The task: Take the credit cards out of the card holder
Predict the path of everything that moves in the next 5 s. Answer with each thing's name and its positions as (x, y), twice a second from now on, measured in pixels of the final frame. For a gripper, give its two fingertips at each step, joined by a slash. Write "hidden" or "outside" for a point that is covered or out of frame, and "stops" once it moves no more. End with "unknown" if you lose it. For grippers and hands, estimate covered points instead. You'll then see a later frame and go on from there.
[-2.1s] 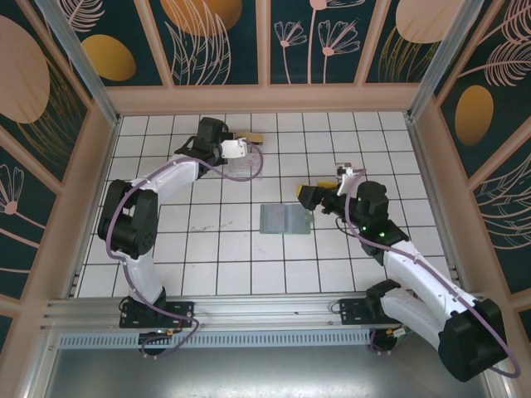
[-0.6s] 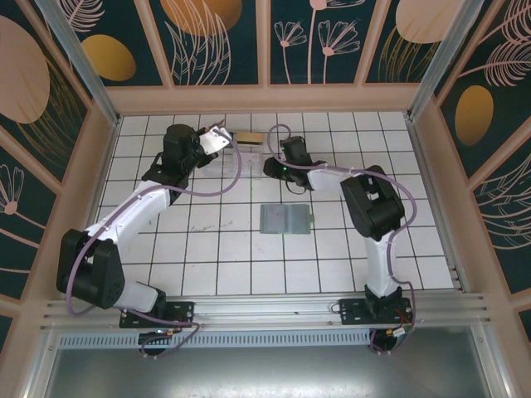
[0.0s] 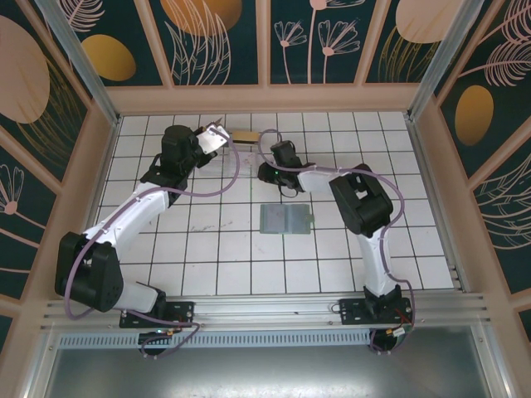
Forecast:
clear acrylic card organizer: (227, 154) (227, 154) (227, 157) (227, 159) (227, 162) (234, 175) (236, 177) stops
robot's left gripper: (206, 129)/(206, 130) (205, 128)/(206, 129) (205, 128)/(205, 129) (205, 129)/(206, 130) (205, 128)/(206, 129) (205, 130)/(206, 130) (208, 134)/(208, 135) (211, 151)/(211, 151) (216, 154)/(216, 155) (215, 162)/(215, 163) (216, 164)/(216, 164)
robot's right gripper: (261, 172)/(268, 173) (255, 166)/(262, 167) (253, 167)/(258, 168) (254, 169)/(257, 169) (255, 179)/(258, 179) (261, 191)/(264, 191) (266, 191)/(271, 191) (266, 183)/(278, 181) (287, 183)/(309, 181) (294, 183)/(315, 184) (294, 184)/(314, 185)

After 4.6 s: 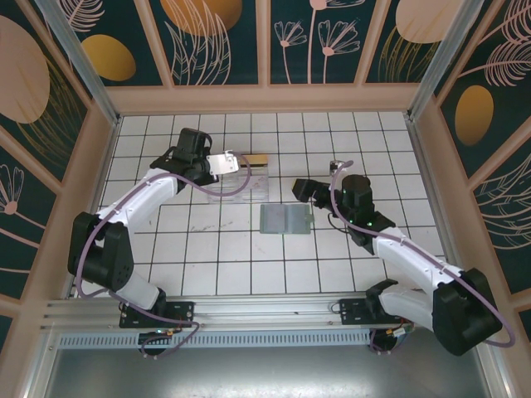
robot's left gripper: (215, 162)/(215, 163) (218, 165)/(218, 165) (221, 163)/(221, 163) (220, 158)/(221, 164) (217, 137)/(226, 164) (185, 108)/(217, 123) (199, 153)/(215, 151) (240, 199)/(249, 196) (259, 216)/(266, 214) (269, 218)/(276, 216) (270, 220)/(277, 219)
robot's right gripper: (294, 183)/(315, 183) (294, 185)/(314, 186) (294, 184)/(314, 186) (292, 186)/(313, 187) (292, 186)/(313, 187) (292, 189)/(314, 190) (296, 199)/(311, 198) (302, 214)/(318, 215) (305, 218)/(315, 219) stops

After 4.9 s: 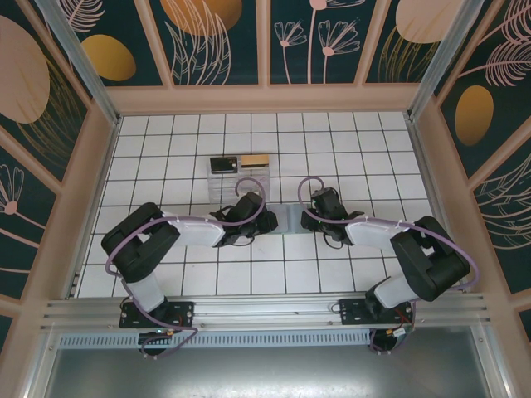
robot's left gripper: (270, 220)/(277, 219) (275, 221)/(283, 219) (282, 218)/(294, 216) (278, 218)/(290, 216) (274, 214)/(275, 214) stops
robot's right gripper: (305, 218)/(315, 219) (304, 218)/(315, 218) (304, 218)/(315, 218) (308, 208)/(321, 209) (295, 213)/(300, 214) (290, 216)/(295, 217) stops

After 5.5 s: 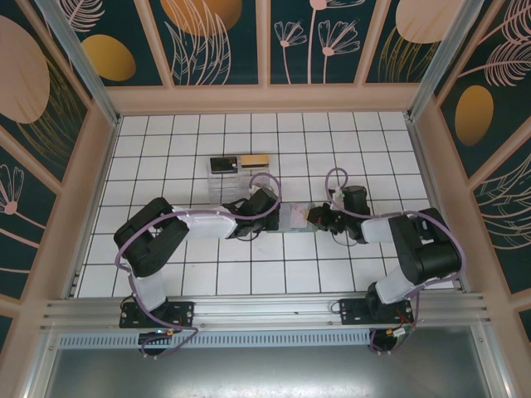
pale pink credit card: (299, 216) (310, 205) (291, 172) hidden hidden hidden hidden hidden hidden hidden hidden
robot's left gripper: (275, 216)/(276, 216) (272, 213)/(275, 213) (216, 184)/(244, 176) (179, 195)/(204, 184) (171, 202)/(196, 191) (171, 203)/(196, 192) stops
robot's right gripper: (306, 217)/(306, 217) (315, 205)/(315, 206) (295, 175)/(295, 175) (264, 176)/(265, 175) (254, 180)/(254, 179) (260, 184)/(260, 183) stops

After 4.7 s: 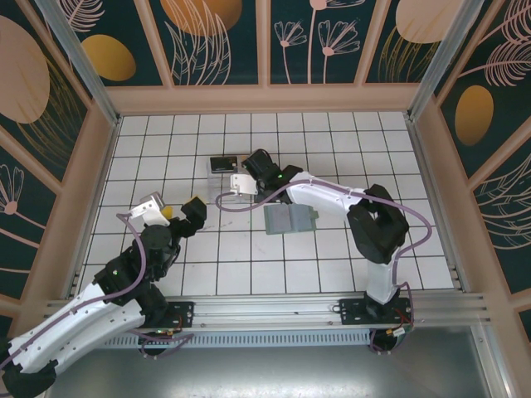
robot's left gripper: (170, 206)/(195, 195) (170, 207)/(195, 196) (170, 208)/(195, 197) (170, 208)/(195, 198) (170, 208)/(195, 198) (182, 208)/(209, 200) (221, 207)/(241, 203) (251, 213)/(265, 209) (264, 214)/(278, 209) (270, 213)/(284, 209) (273, 214)/(287, 209)
robot's right gripper: (258, 184)/(258, 183) (256, 184)/(256, 183) (256, 182)/(256, 175) (257, 178)/(257, 171) (255, 175)/(256, 167) (266, 168)/(272, 160) (294, 180)/(298, 179) (307, 210)/(312, 210) (308, 215)/(314, 215) stops

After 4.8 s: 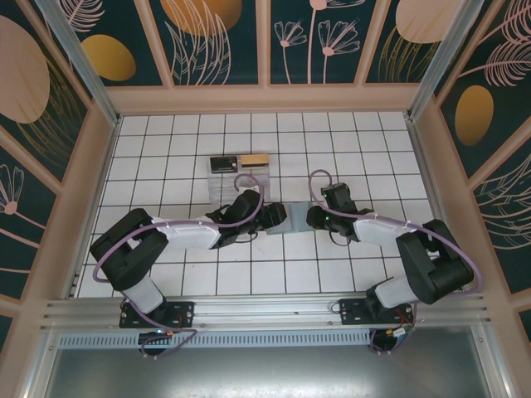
robot's left gripper: (272, 214)/(285, 209) (273, 216)/(287, 212) (271, 219)/(285, 215) (273, 219)/(288, 215) (281, 216)/(296, 212) (268, 216)/(285, 211) (269, 218)/(286, 214) (269, 216)/(286, 212) (271, 218)/(287, 214) (275, 217)/(295, 213) (274, 214)/(298, 209)

